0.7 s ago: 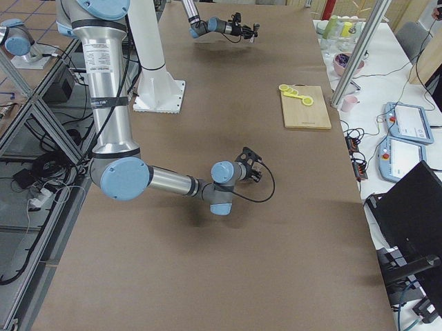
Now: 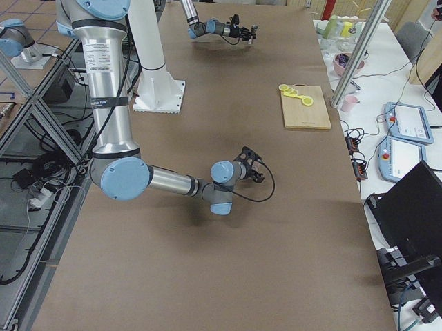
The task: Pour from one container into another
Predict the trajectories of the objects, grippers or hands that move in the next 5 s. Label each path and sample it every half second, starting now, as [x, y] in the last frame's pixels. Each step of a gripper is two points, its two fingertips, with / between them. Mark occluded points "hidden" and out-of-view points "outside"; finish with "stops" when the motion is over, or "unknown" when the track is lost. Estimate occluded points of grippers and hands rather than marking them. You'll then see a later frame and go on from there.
small metal measuring cup: [251, 37] [250, 38] [250, 39] [250, 39] [250, 40] [251, 41] [253, 42] [256, 44] stops
robot's left gripper: [255, 37]/[255, 39] [254, 38]/[254, 39] [254, 38]/[254, 40] [254, 39]/[254, 40] [254, 39]/[254, 41] [254, 39]/[254, 41] [254, 39]/[254, 42] [254, 39]/[254, 42] [255, 37]/[254, 45] [261, 38]/[258, 45] [270, 36]/[266, 43]
robot's right gripper: [248, 164]/[262, 175] [246, 163]/[261, 174] [240, 167]/[255, 179] [237, 178]/[251, 193] [228, 191]/[239, 209] [227, 203]/[234, 224] [237, 214]/[237, 237] [230, 228]/[230, 253] [229, 227]/[229, 252] stops

